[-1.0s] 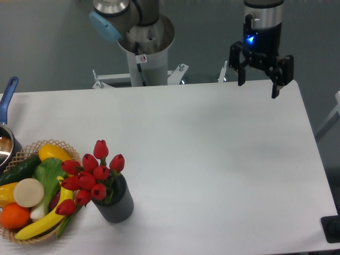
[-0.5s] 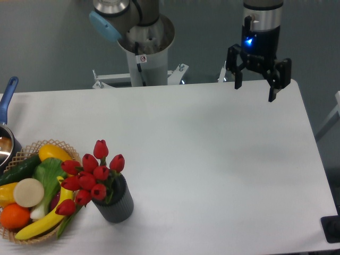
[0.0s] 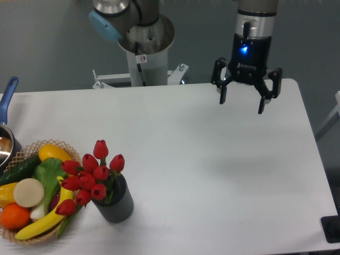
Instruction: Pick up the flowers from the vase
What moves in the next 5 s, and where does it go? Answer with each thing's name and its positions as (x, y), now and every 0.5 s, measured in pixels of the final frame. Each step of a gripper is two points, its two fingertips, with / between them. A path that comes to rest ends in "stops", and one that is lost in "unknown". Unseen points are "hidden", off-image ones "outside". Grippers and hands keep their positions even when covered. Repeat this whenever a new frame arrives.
gripper: (256, 113)/(221, 104) (241, 130)/(206, 121) (220, 150)/(187, 137) (184, 169)/(155, 151) (156, 169)/(132, 147) (134, 177)/(112, 152) (121, 190)/(99, 163) (117, 192)/(96, 165) (114, 198)/(94, 170) (107, 198)/(89, 172) (102, 194)/(91, 178)

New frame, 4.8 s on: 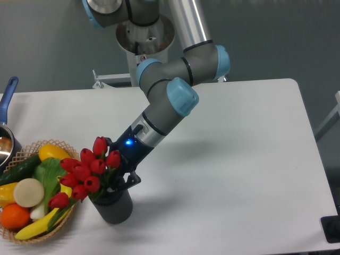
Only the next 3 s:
red tulip bouquet: (87, 174) (92, 175) (96, 168) (98, 163) (100, 158) (117, 149) (171, 139)
gripper: (102, 195)/(90, 177) (105, 194)/(93, 178) (107, 188)/(93, 173) (106, 186)/(91, 170) (105, 184)/(87, 167) (117, 175)/(96, 157) (165, 168)/(142, 151)

